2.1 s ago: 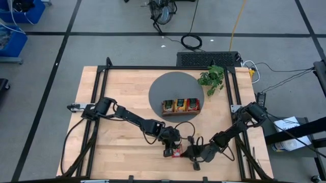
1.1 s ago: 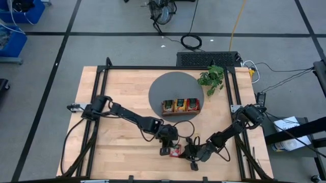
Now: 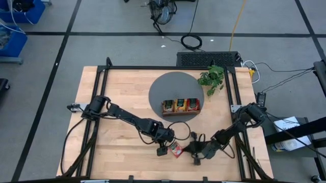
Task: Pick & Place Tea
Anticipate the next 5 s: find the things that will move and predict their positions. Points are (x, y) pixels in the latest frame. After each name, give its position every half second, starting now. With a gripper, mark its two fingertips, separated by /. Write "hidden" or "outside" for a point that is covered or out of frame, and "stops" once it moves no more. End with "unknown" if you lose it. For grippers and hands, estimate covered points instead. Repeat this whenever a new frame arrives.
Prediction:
red tea bag: (176, 149) (176, 149) (175, 148) (175, 148) (174, 146) (174, 146) (174, 146) (174, 145) hidden (167, 142) (171, 141)
robot's left gripper: (164, 140)/(165, 150) (167, 142)/(169, 152) (167, 139)/(169, 148) (167, 139)/(169, 148) (166, 138)/(168, 148) (167, 138)/(169, 147) (171, 139)/(172, 143) (171, 139)/(171, 139) (167, 141)/(167, 141) (170, 141)/(170, 141) (171, 140)/(171, 140)
robot's right gripper: (181, 151)/(181, 151) (179, 154)/(179, 154) (179, 152)/(179, 152) (180, 154)/(180, 154) (177, 151)/(177, 151) (176, 150)/(176, 150) (176, 150)/(176, 150) (177, 151)/(177, 151) (180, 148)/(180, 148) (175, 144)/(175, 138) (172, 143)/(172, 138)

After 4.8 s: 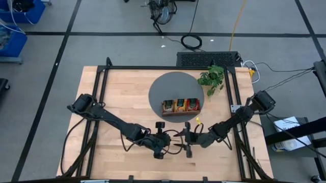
red tea bag: (171, 141) (171, 142) (171, 144) (174, 146) (180, 146) (183, 144) (182, 143) (182, 143) (180, 142) (180, 140) (184, 135)
robot's left gripper: (171, 140)/(171, 140) (172, 140)/(172, 140) (171, 138)/(171, 142) (169, 142)/(167, 150) (170, 147)/(169, 155) (173, 141)/(173, 148) (179, 142)/(178, 148) (179, 140)/(179, 144) (178, 141)/(178, 141) stops
robot's right gripper: (173, 144)/(173, 137) (172, 142)/(172, 141) (173, 142)/(173, 142) (174, 145)/(174, 145) (181, 150)/(181, 150) (183, 146)/(183, 146) (182, 143)/(182, 143) (182, 143)/(182, 143) (182, 142)/(181, 141) (181, 143)/(180, 138) (180, 139)/(180, 139)

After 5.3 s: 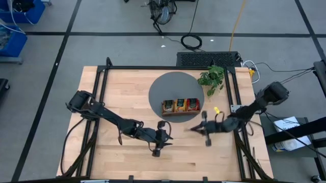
red tea bag: (189, 130) (193, 111) (193, 106) stops
robot's left gripper: (174, 139)/(173, 144) (168, 150)/(167, 151) (166, 151)/(166, 152) (166, 151)/(166, 152) (166, 151)/(166, 152) (165, 150)/(165, 150) (160, 131)/(160, 132) (141, 109)/(141, 109) (130, 110)/(130, 110) (128, 112)/(128, 112) (128, 111)/(128, 111)
robot's right gripper: (189, 130)/(189, 130) (192, 110)/(192, 110) (192, 104)/(192, 104) (190, 102)/(190, 102) (189, 104)/(189, 104) (188, 105)/(189, 101) (191, 108)/(191, 105) (196, 110)/(196, 110) (199, 110)/(199, 110) (199, 109)/(199, 109) (202, 108)/(202, 108)

